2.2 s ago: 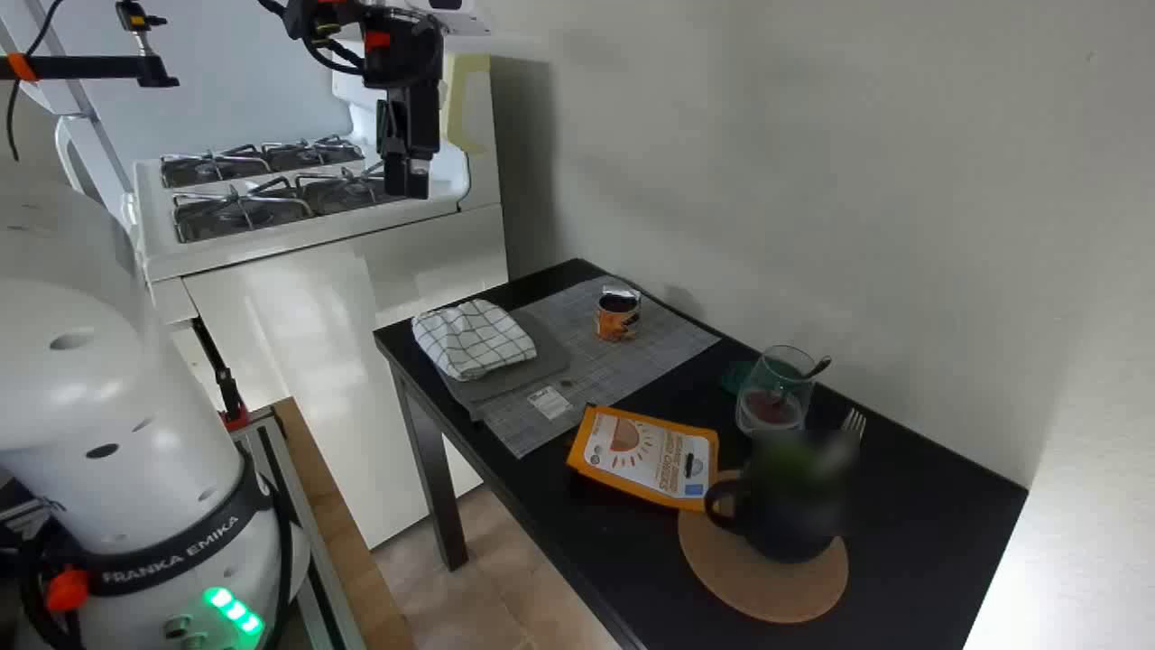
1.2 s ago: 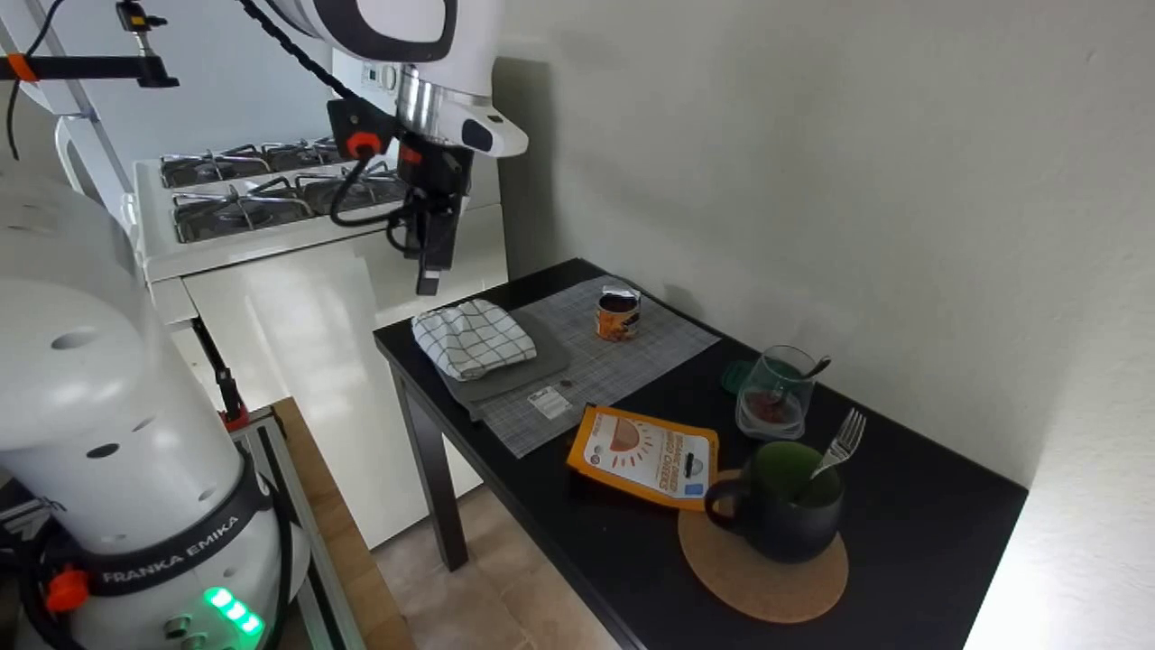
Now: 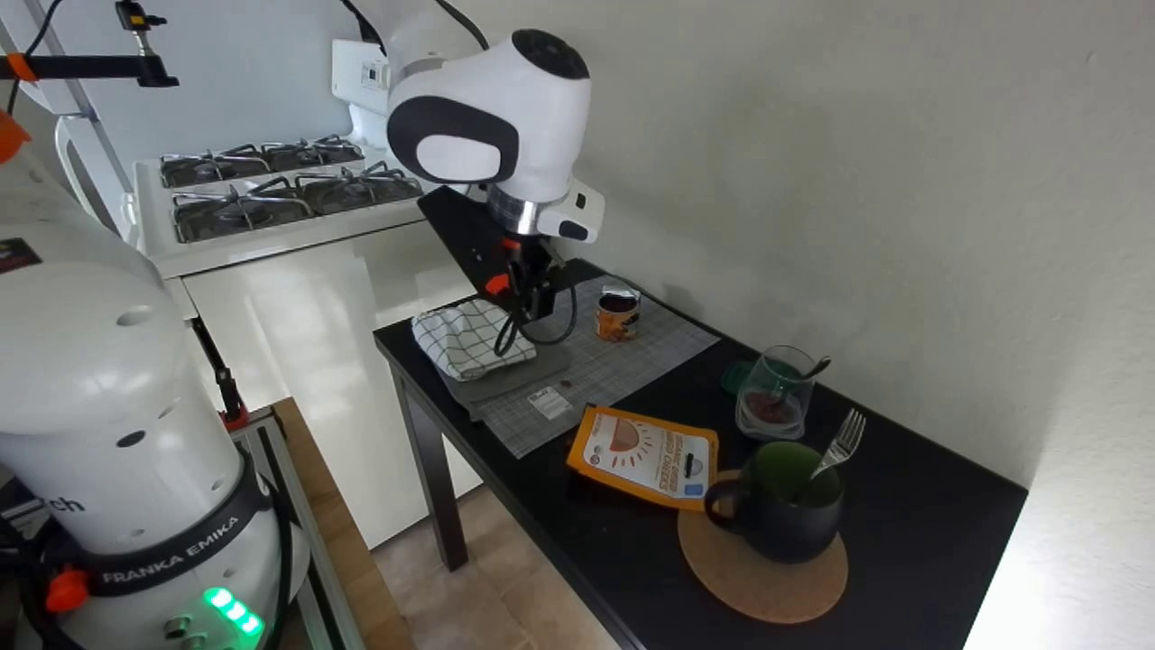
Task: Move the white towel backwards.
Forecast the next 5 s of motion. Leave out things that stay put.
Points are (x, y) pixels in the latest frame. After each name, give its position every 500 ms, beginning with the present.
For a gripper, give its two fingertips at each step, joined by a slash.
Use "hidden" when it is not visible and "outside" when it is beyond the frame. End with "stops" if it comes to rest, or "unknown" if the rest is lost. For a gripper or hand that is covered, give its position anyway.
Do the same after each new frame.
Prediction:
gripper: (525, 320)/(493, 277) (498, 320)/(466, 275) (502, 326)/(471, 281) (508, 370)/(479, 323) (511, 395)/(482, 349) (508, 392)/(479, 349) (505, 384)/(488, 360) (550, 404)/(516, 369) (524, 391)/(493, 351) (525, 366)/(494, 325) (524, 374)/(494, 335)

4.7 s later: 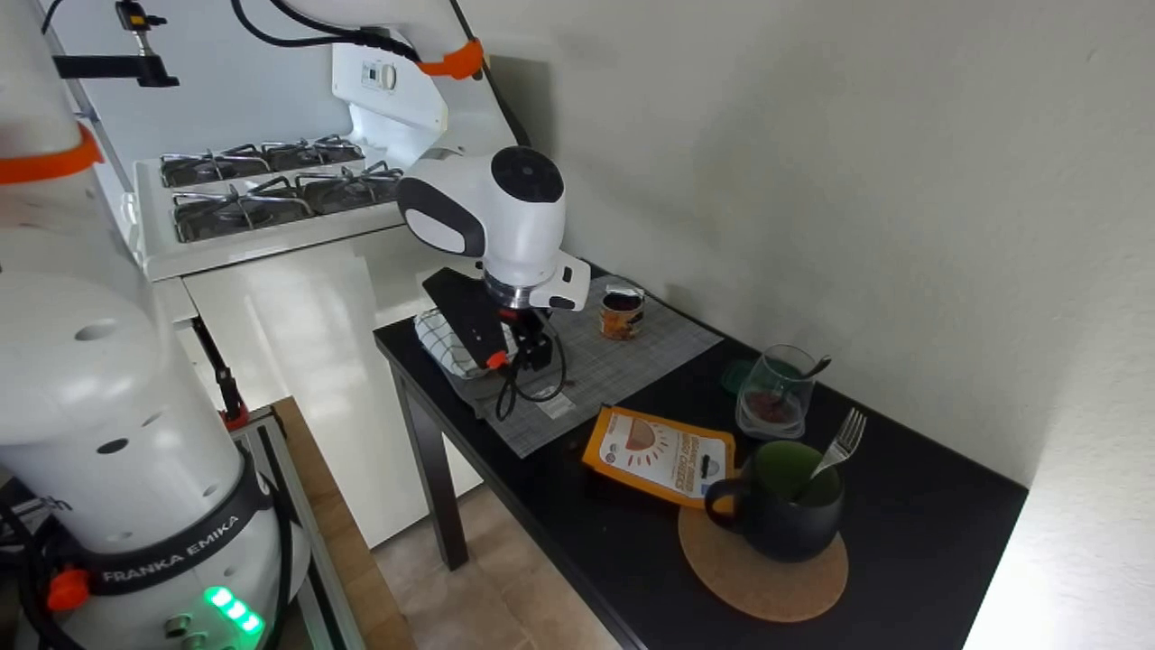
white checkered towel: (475, 338) (475, 338) (474, 337) (473, 336) (473, 330) (472, 327) (468, 322) (473, 316) (509, 320) (523, 348) (523, 348)
grey quilted pot holder: (503, 358) (503, 358) (503, 357) (503, 356) (502, 348) (498, 342) (493, 336) (500, 325) (530, 330) (536, 363) (536, 363)
gripper: (527, 365)/(497, 324) (519, 380)/(490, 341) (515, 385)/(489, 345) (515, 385)/(490, 345) (513, 381)/(494, 352) (505, 370)/(501, 364) (497, 369)/(497, 368) (498, 324)/(498, 324) (551, 321)/(550, 321) (547, 352)/(526, 330) (550, 365)/(518, 324)

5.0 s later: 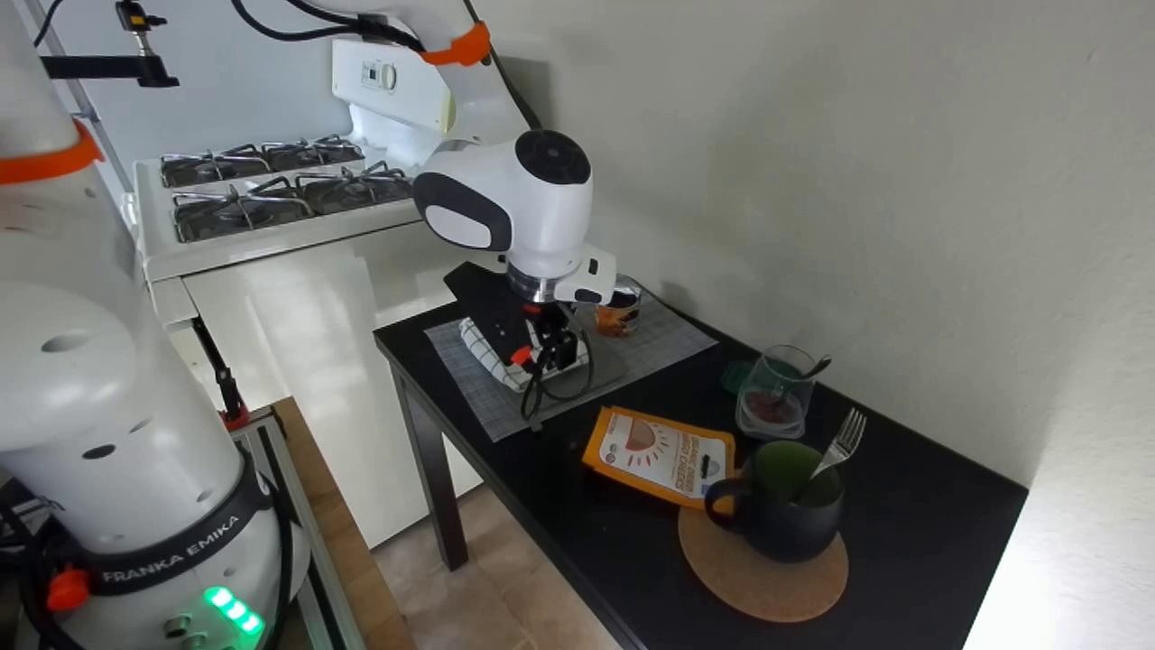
white checkered towel: (523, 348) (523, 348) (521, 347) (513, 338) (498, 316) (471, 290) (466, 265) (485, 243) (503, 222) (556, 210) (632, 204)
gripper: (550, 365)/(518, 324) (553, 381)/(524, 339) (547, 381)/(520, 344) (536, 375)/(526, 361) (505, 346)/(502, 342) (460, 266)/(456, 263) (443, 212)/(438, 208) (467, 191)/(463, 187) (483, 176)/(480, 171) (517, 167)/(515, 162) (610, 157)/(608, 153)

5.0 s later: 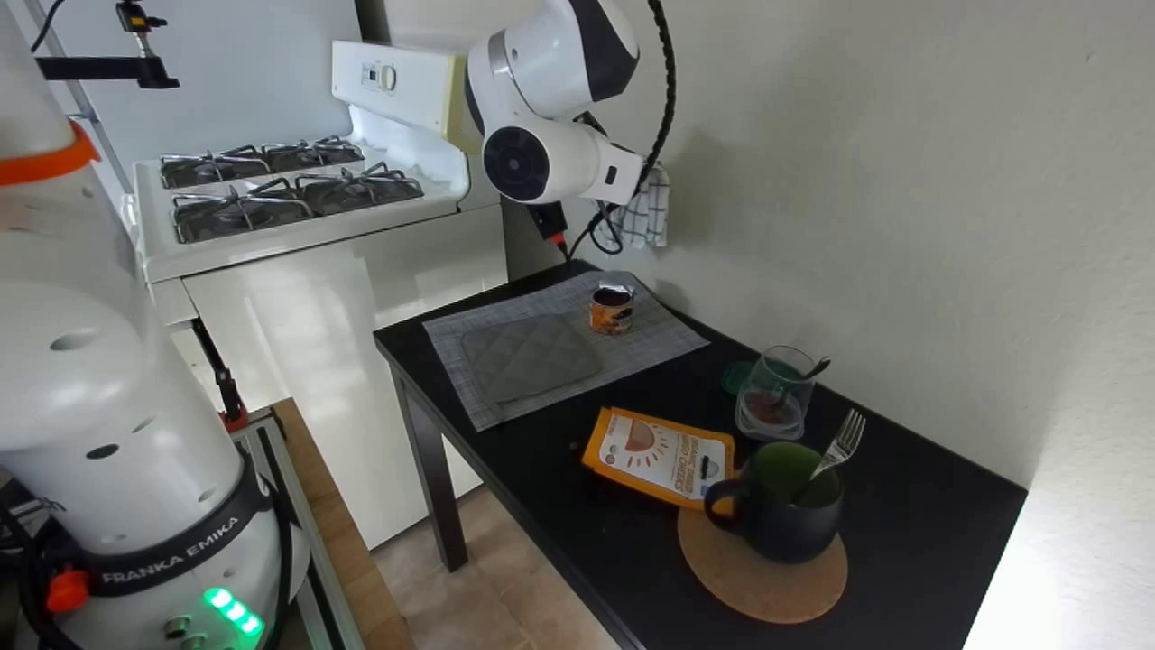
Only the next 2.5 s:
white checkered towel: (632, 204) (714, 230) (698, 264) (684, 275) (688, 287) (694, 301)
gripper: (610, 157)/(608, 153) (701, 180)/(699, 175) (686, 216)/(684, 212) (664, 234)/(662, 229) (680, 223)/(678, 219) (709, 200)/(690, 182)

